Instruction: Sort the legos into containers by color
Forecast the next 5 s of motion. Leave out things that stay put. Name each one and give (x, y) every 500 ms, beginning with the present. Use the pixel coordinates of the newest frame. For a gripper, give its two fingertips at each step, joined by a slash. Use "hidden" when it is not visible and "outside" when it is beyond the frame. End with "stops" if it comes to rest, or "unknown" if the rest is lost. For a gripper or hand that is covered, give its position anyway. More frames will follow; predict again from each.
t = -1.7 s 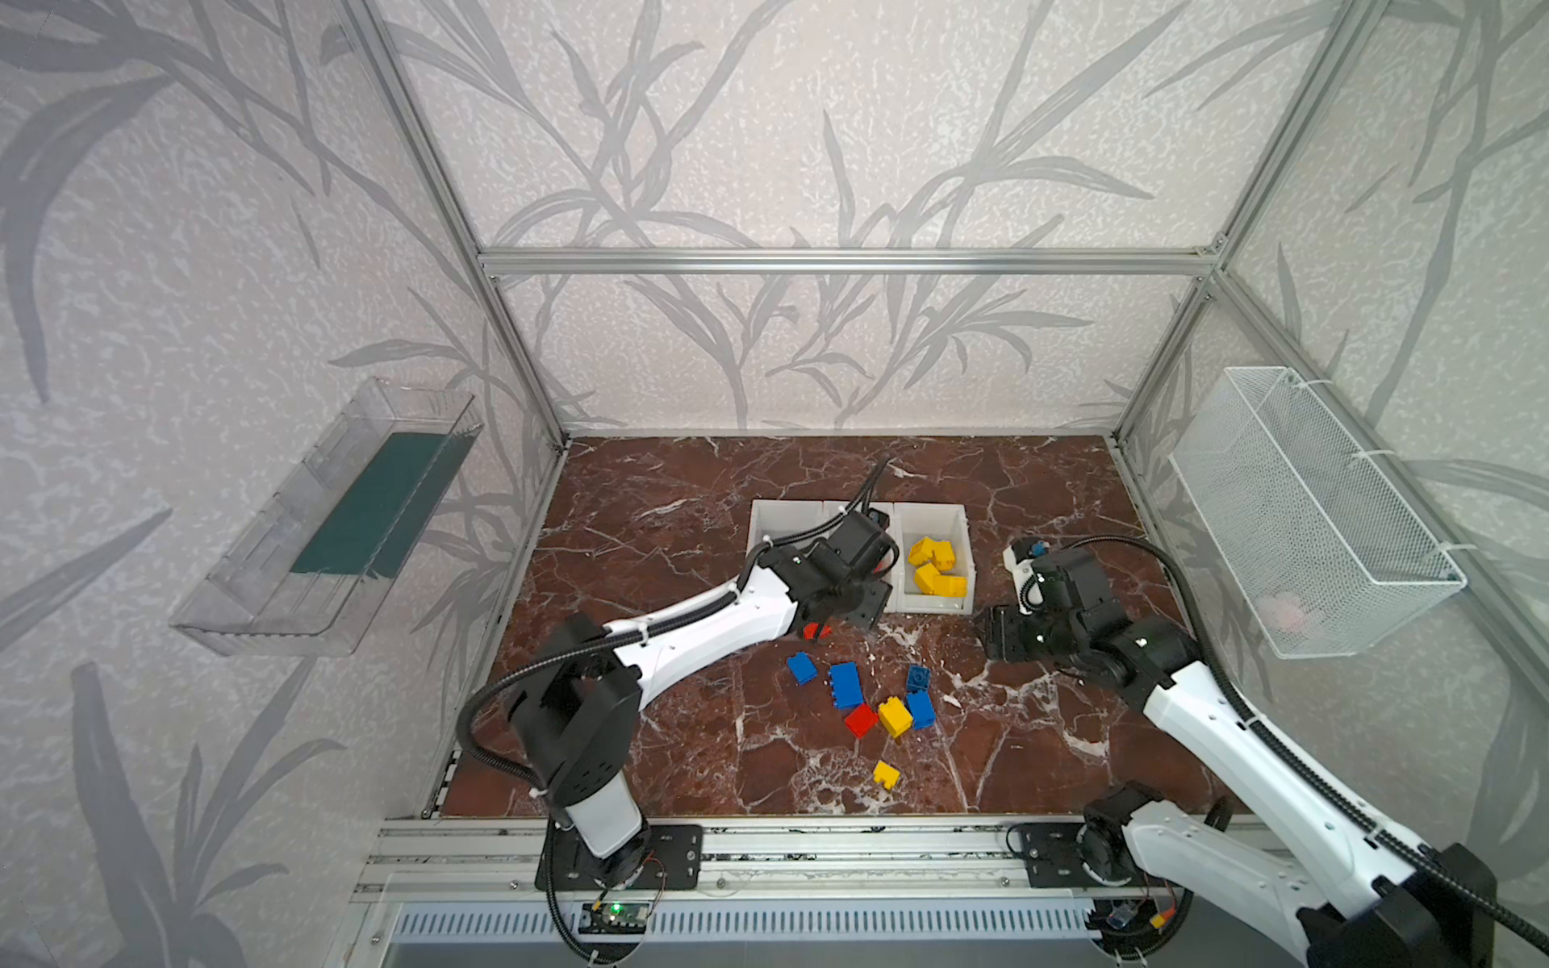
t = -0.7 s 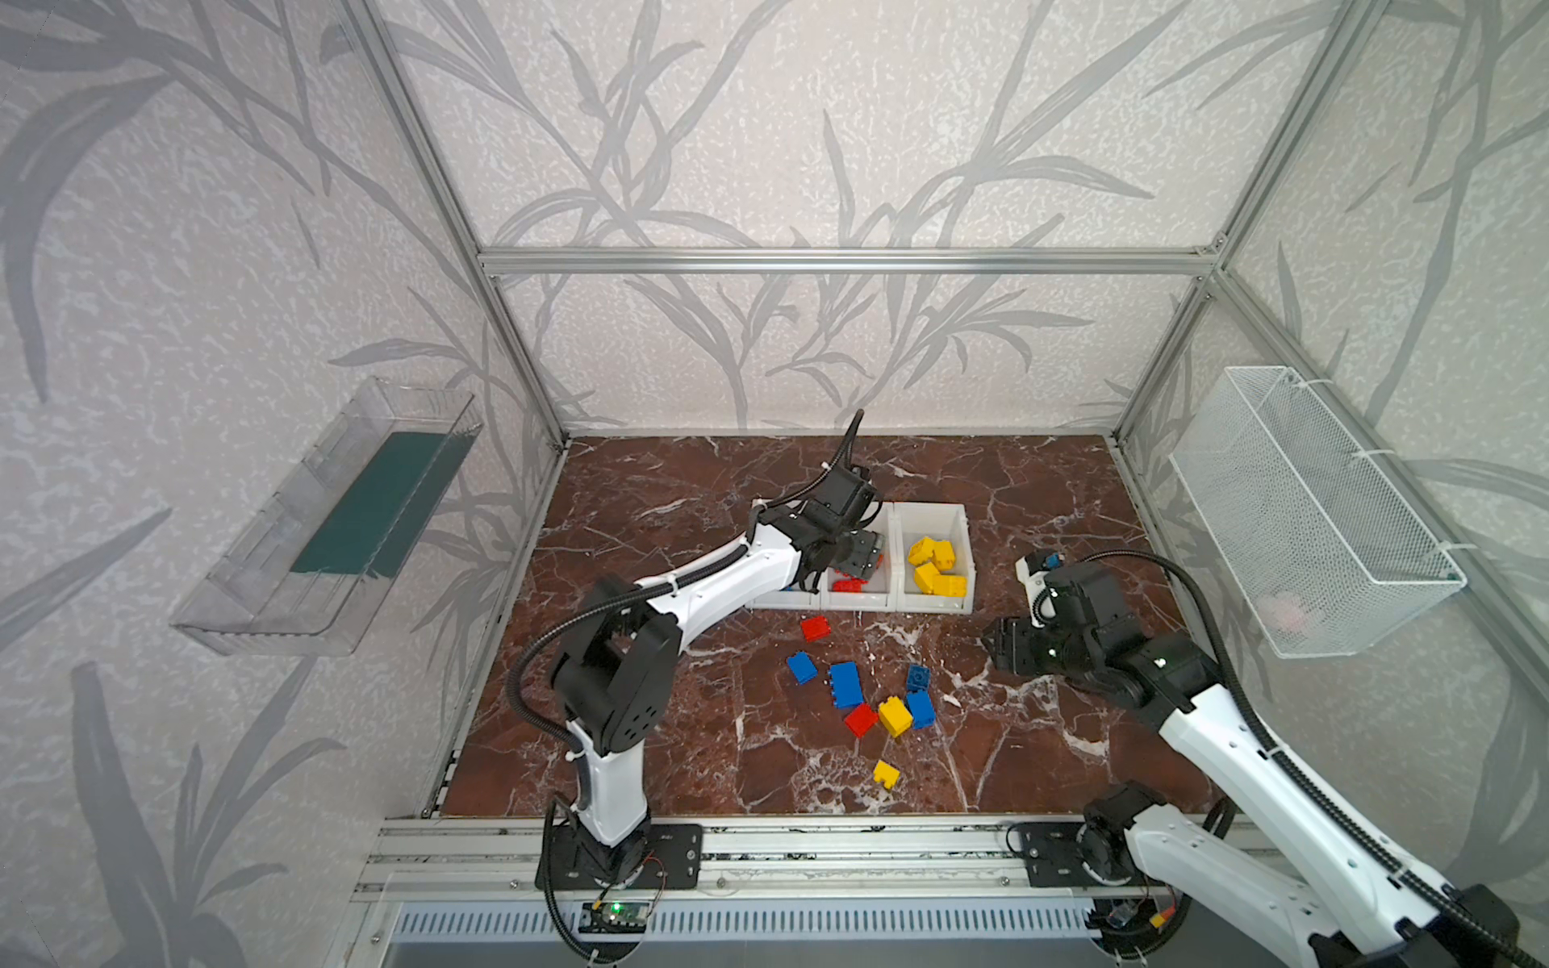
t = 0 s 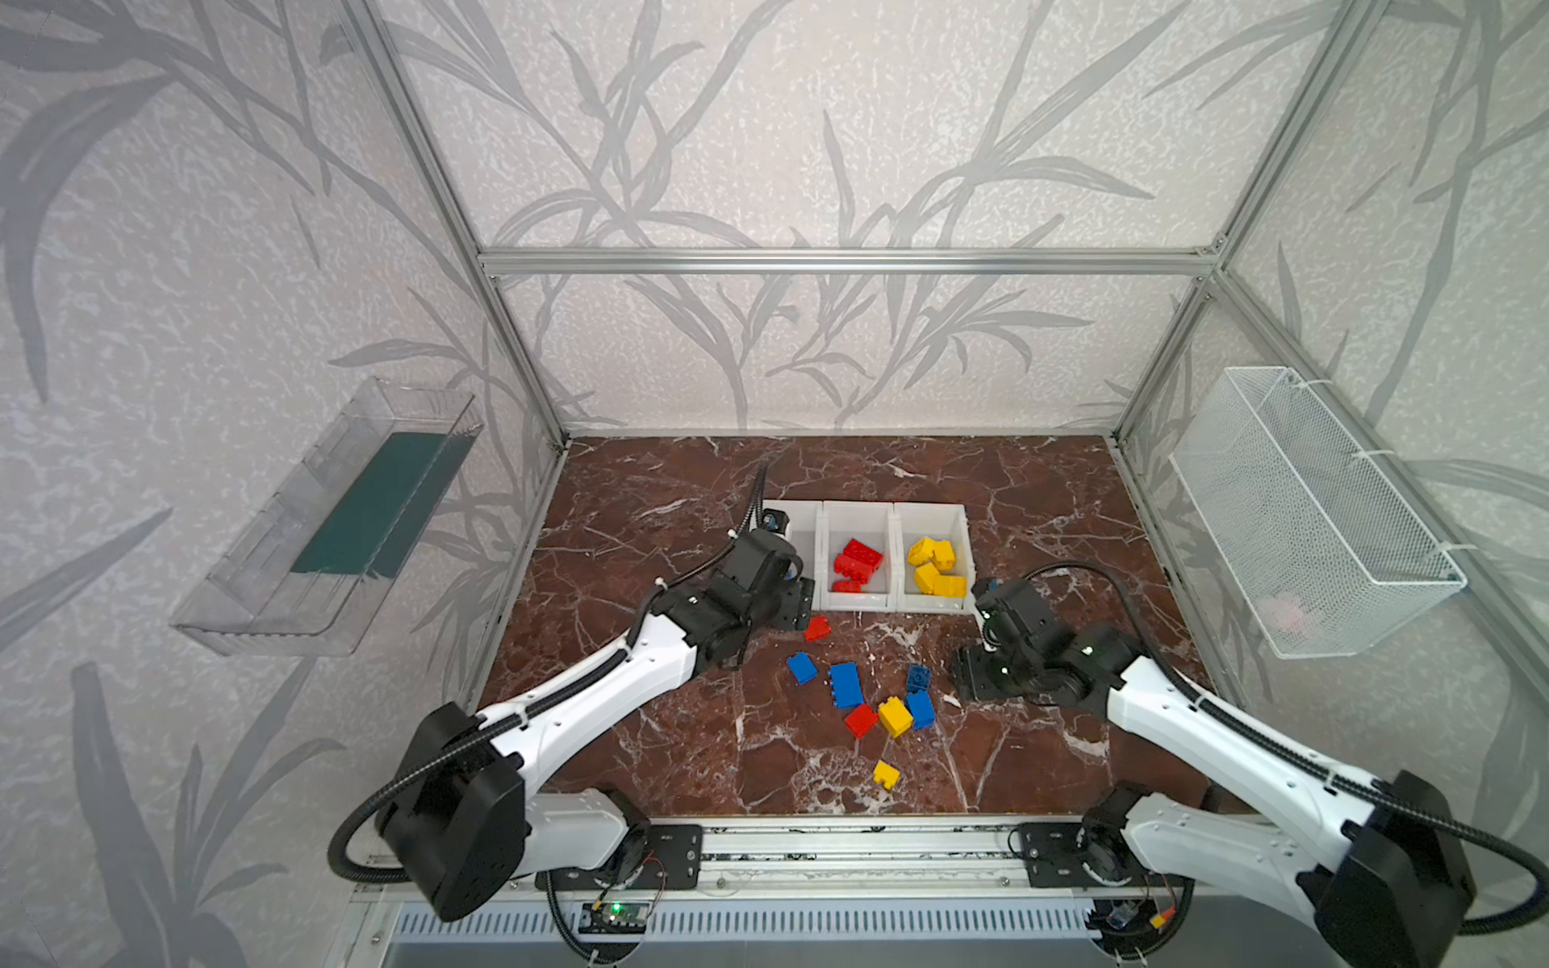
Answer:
small blue lego brick: (915, 678) hidden hidden hidden hidden hidden hidden (801, 561) stops
left gripper: (808, 588)/(801, 627) (772, 621)/(769, 662) (749, 643)/(749, 685) (746, 649)/(746, 690) (743, 654)/(743, 695) (741, 660)/(741, 703) (742, 665)/(742, 708) (765, 669)/(762, 711) (795, 661)/(790, 700) (825, 646)/(821, 682) (829, 651)/(817, 684)
right gripper: (949, 661)/(959, 699) (920, 664)/(930, 698) (894, 658)/(903, 689) (872, 641)/(881, 668) (849, 622)/(856, 646) (802, 581)/(812, 603) (774, 554)/(787, 581) (816, 581)/(831, 613) (868, 611)/(880, 647) (917, 639)/(925, 678) (924, 640)/(932, 679)

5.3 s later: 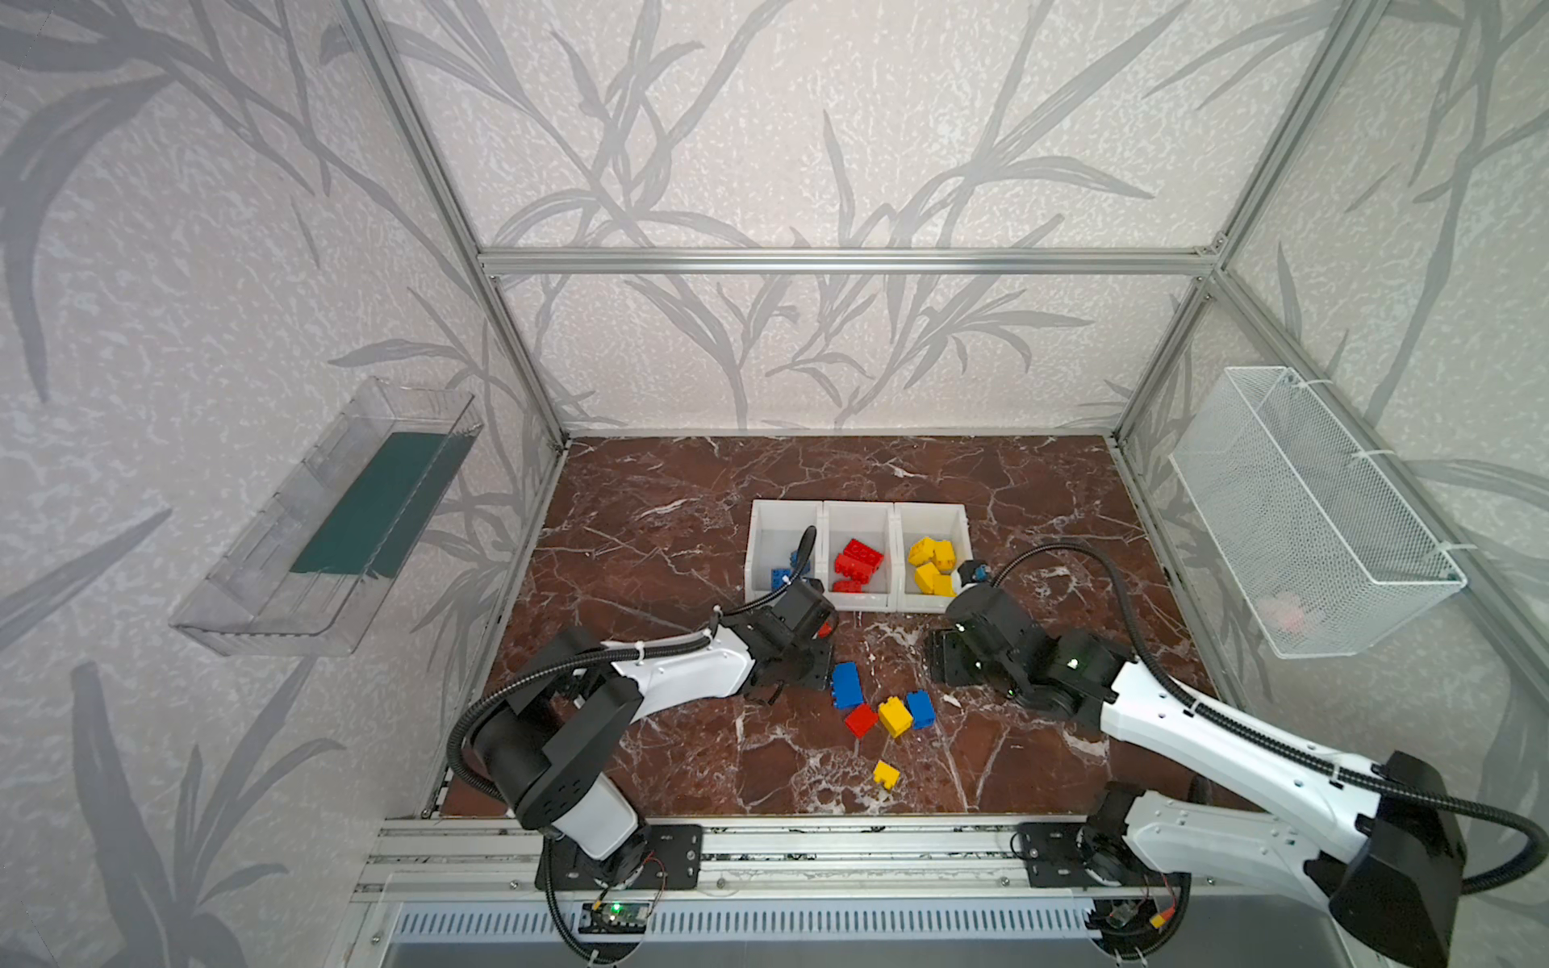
left gripper: (825, 656)/(811, 685) (821, 661)/(806, 687) (818, 663)/(804, 690) (818, 636)/(808, 661) (791, 537)/(787, 564) (782, 546)/(777, 581) (752, 597)/(748, 636) (741, 621)/(738, 660) (736, 634)/(733, 673) stops
right gripper: (927, 641)/(934, 680) (929, 641)/(937, 680) (932, 644)/(937, 682) (944, 639)/(949, 678) (949, 639)/(954, 678) (947, 646)/(953, 685) (939, 662)/(947, 700) (918, 675)/(929, 711) (909, 688)/(920, 716) (905, 675)/(914, 702) (893, 645)/(903, 672)

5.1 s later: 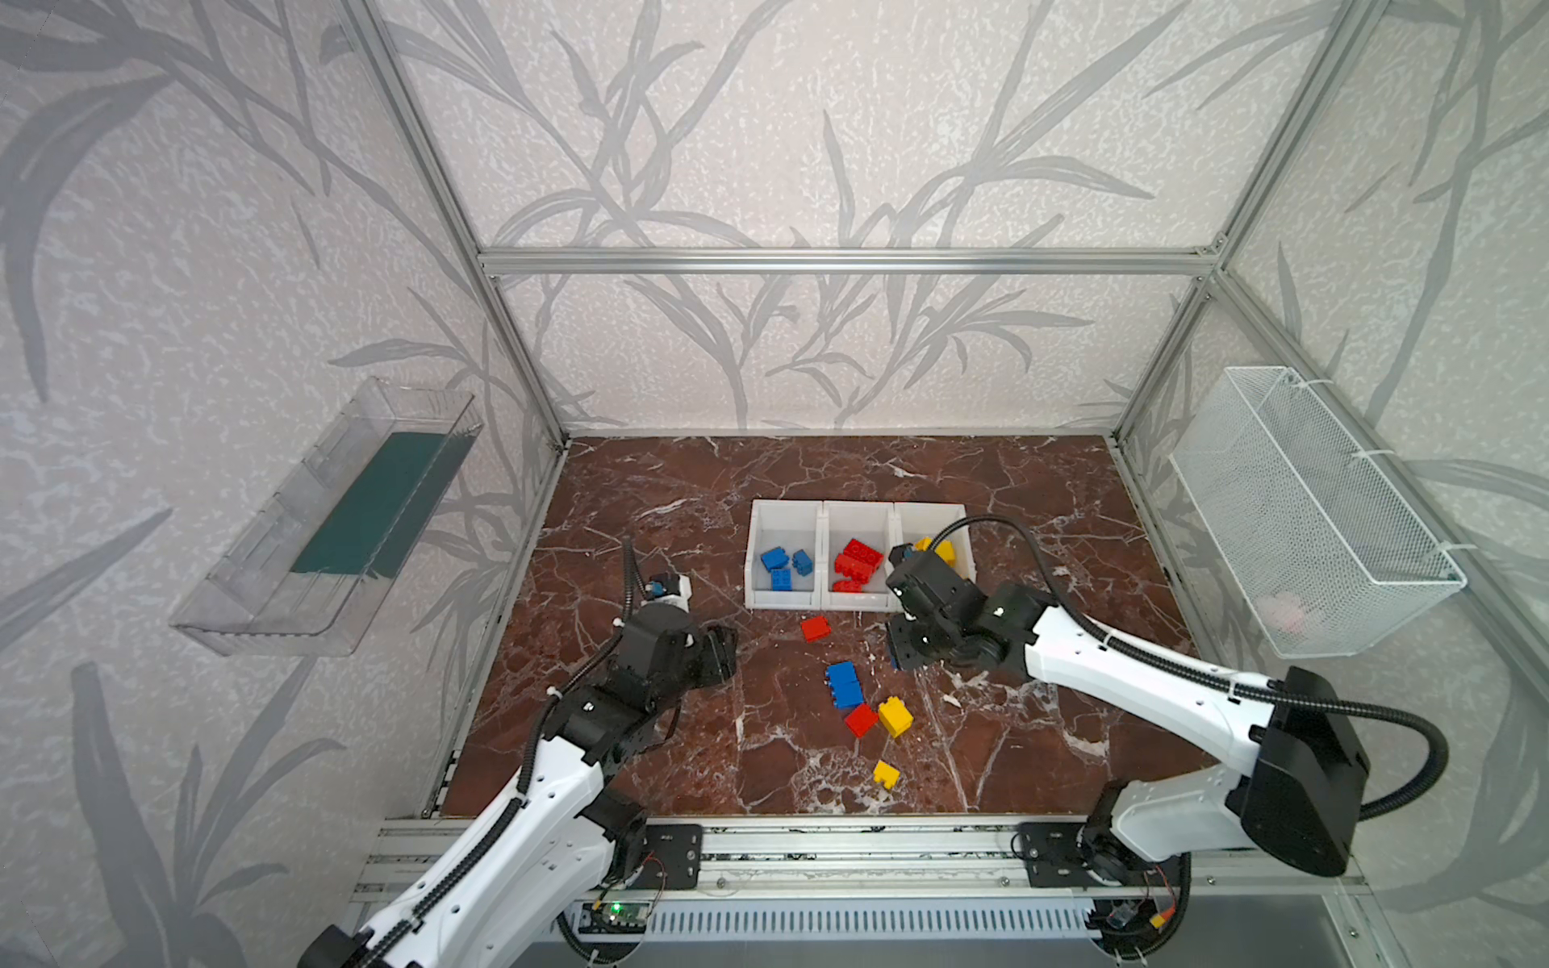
left gripper: (733, 636)/(731, 675) (731, 641)/(728, 680) (731, 646)/(728, 685) (738, 649)/(736, 687) (765, 656)/(760, 697) (833, 677)/(817, 713) (897, 693)/(873, 723) (921, 713)/(891, 738) (923, 687)/(900, 708) (946, 588)/(927, 612) (944, 534)/(929, 559)
right gripper: (891, 639)/(900, 665) (811, 554)/(823, 581) (767, 525)/(784, 552) (791, 525)/(808, 559) (874, 588)/(888, 622) (959, 623)/(966, 661) (1013, 643)/(1017, 684) (1016, 649)/(1021, 690) (1016, 652)/(1021, 694) (1017, 660)/(1022, 701) (1021, 668)/(1026, 709)

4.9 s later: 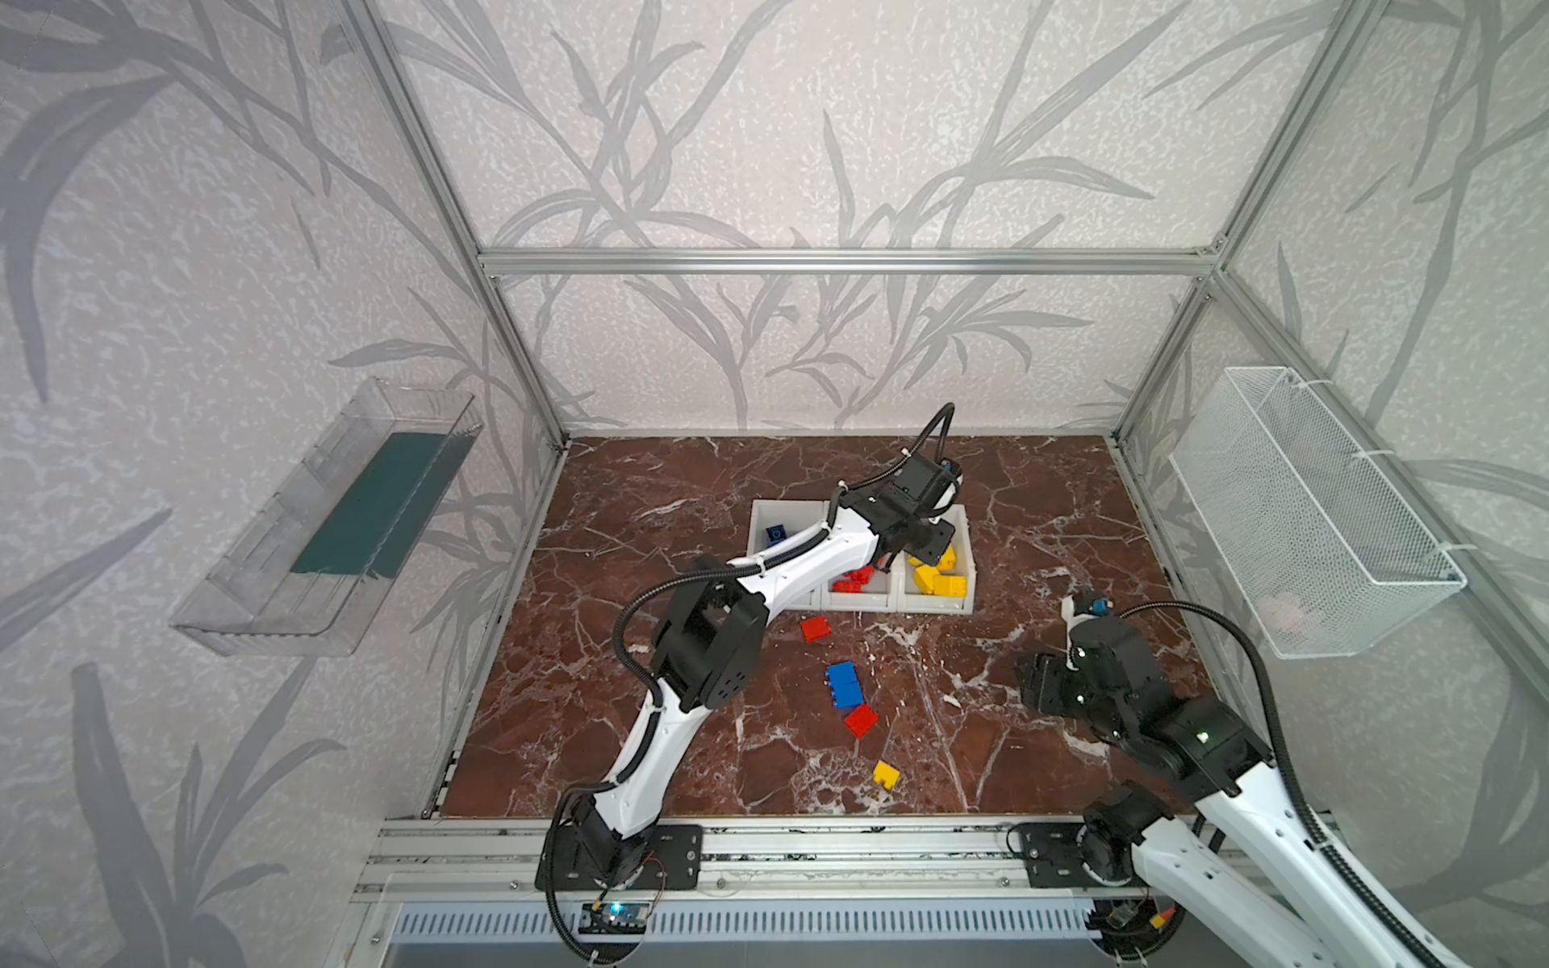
blue lego brick: (842, 675) (842, 675) (842, 675) (842, 675) (842, 675) hidden hidden hidden hidden (799, 578) (801, 581)
left gripper: (944, 537)/(929, 561) (946, 520)/(929, 549) (883, 542)/(871, 578) (777, 600)/(774, 641) (736, 639)/(733, 680) (731, 649)/(728, 690) (731, 656)/(728, 697) (733, 658)/(731, 699) (733, 663)/(731, 704) (736, 665)/(733, 707) (753, 670)/(748, 711)
right gripper: (1021, 668)/(1026, 709) (1021, 668)/(1026, 709) (1014, 670)/(1019, 711) (954, 678)/(963, 716) (854, 668)/(867, 702) (822, 664)/(838, 692) (821, 668)/(835, 687) (762, 566)/(777, 590) (772, 552)/(787, 576) (765, 547)/(782, 578) (791, 544)/(808, 578)

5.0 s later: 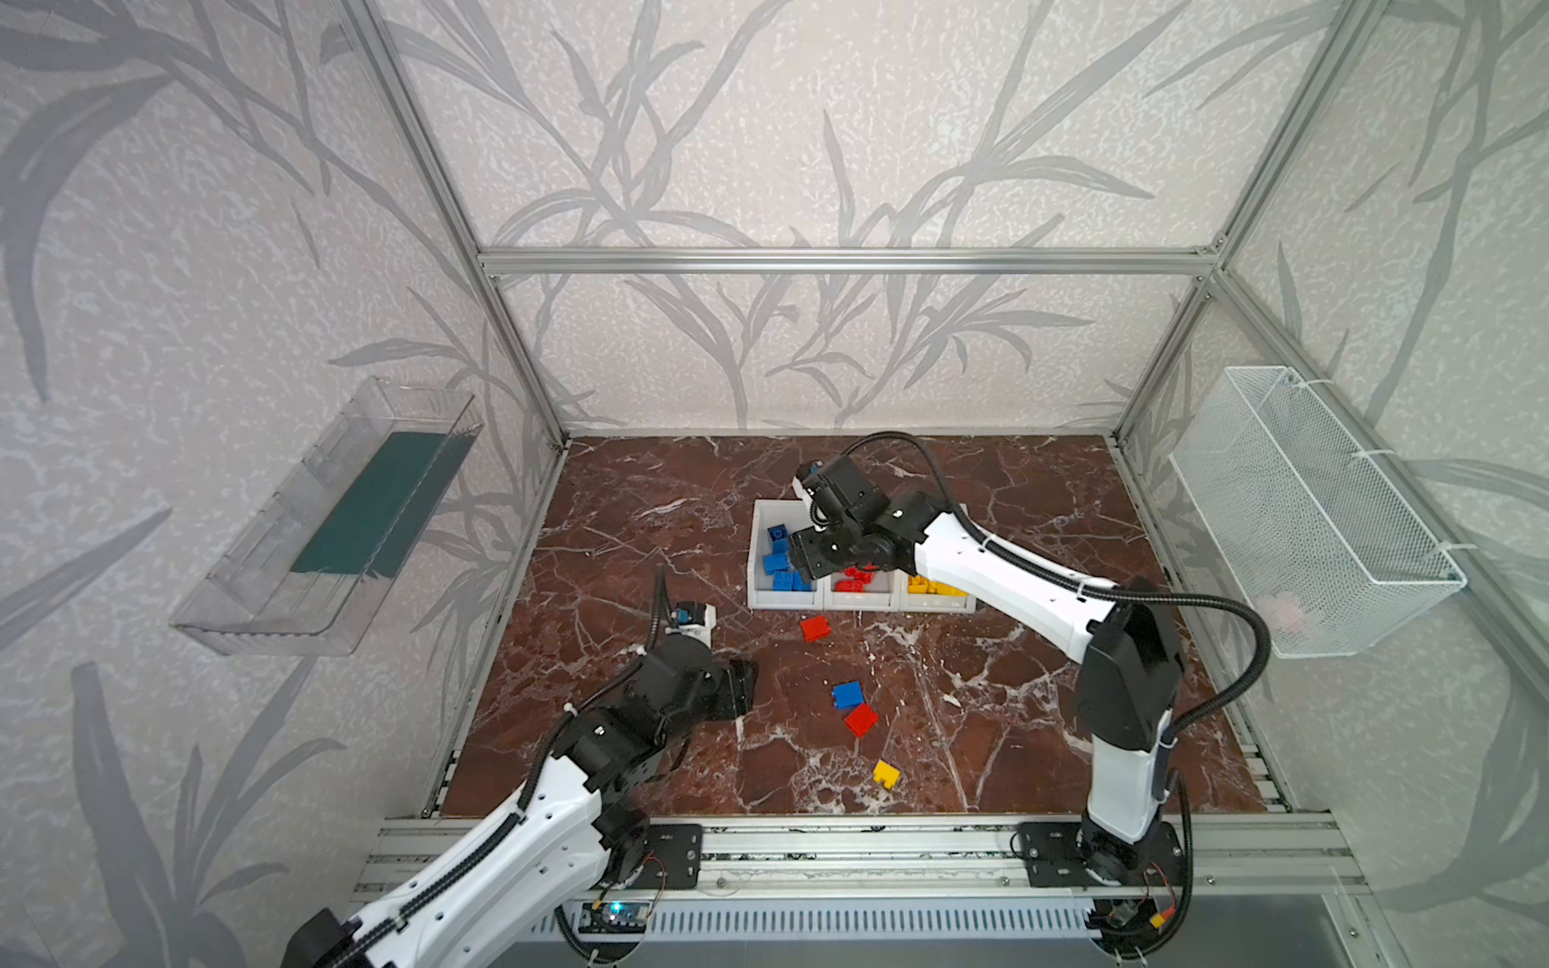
left gripper: (753, 670)/(748, 711) (796, 678)/(787, 719) (843, 678)/(830, 714) (879, 673)/(862, 702) (886, 682)/(859, 707) (886, 687)/(853, 707) (885, 693)/(849, 709) (881, 698)/(846, 706) (877, 679)/(851, 686) (866, 581)/(840, 582) (856, 556)/(830, 554)
right gripper: (791, 544)/(808, 578) (898, 598)/(908, 634) (927, 620)/(933, 658) (944, 632)/(949, 670) (949, 639)/(954, 678) (950, 640)/(955, 678) (954, 642)/(959, 681) (959, 646)/(964, 685) (967, 646)/(972, 685) (978, 648)/(983, 687) (982, 650)/(987, 689)

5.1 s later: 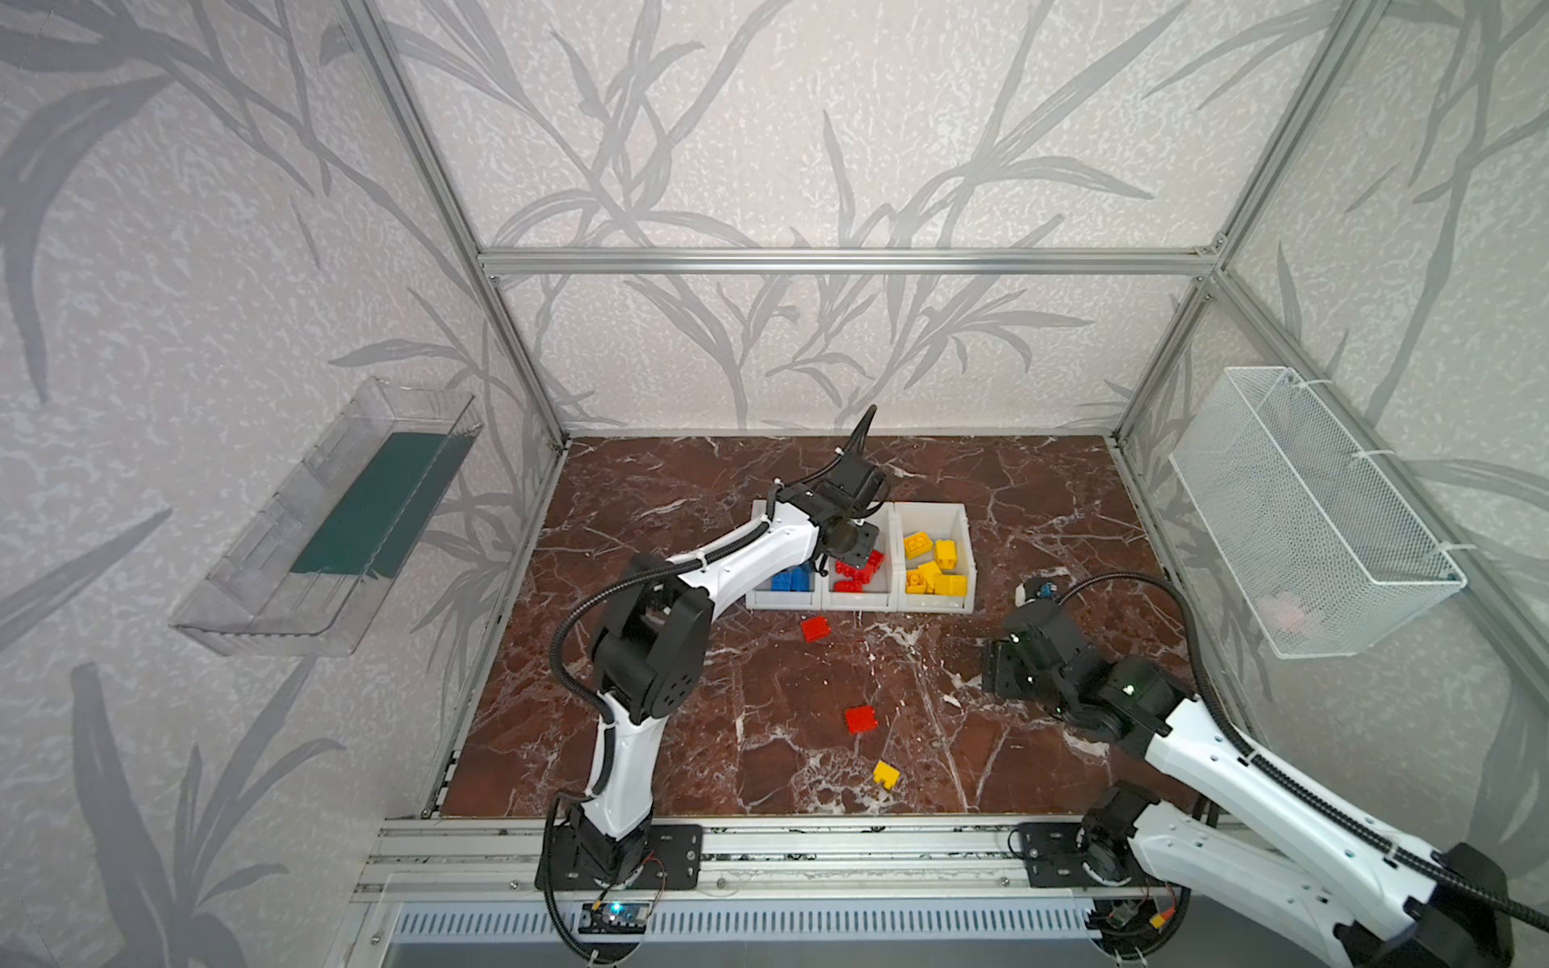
square red lego brick: (862, 719) (862, 719) (862, 719) (862, 719) (862, 719) hidden hidden hidden hidden (857, 578) hidden
left gripper: (854, 554)/(828, 552) (813, 537)/(781, 542) (797, 538)/(770, 556) (770, 564)/(760, 602) (732, 622)/(728, 663) (724, 642)/(721, 683) (724, 643)/(721, 684) (724, 645)/(721, 686) (724, 648)/(721, 689) (724, 650)/(721, 692) (736, 653)/(731, 695)
right gripper: (983, 651)/(987, 690) (982, 652)/(986, 691) (968, 657)/(974, 696) (920, 673)/(929, 710) (855, 697)/(868, 729) (842, 708)/(856, 736) (842, 710)/(855, 736) (839, 676)/(851, 702) (833, 616)/(846, 646) (827, 557)/(841, 590) (849, 564)/(862, 595)

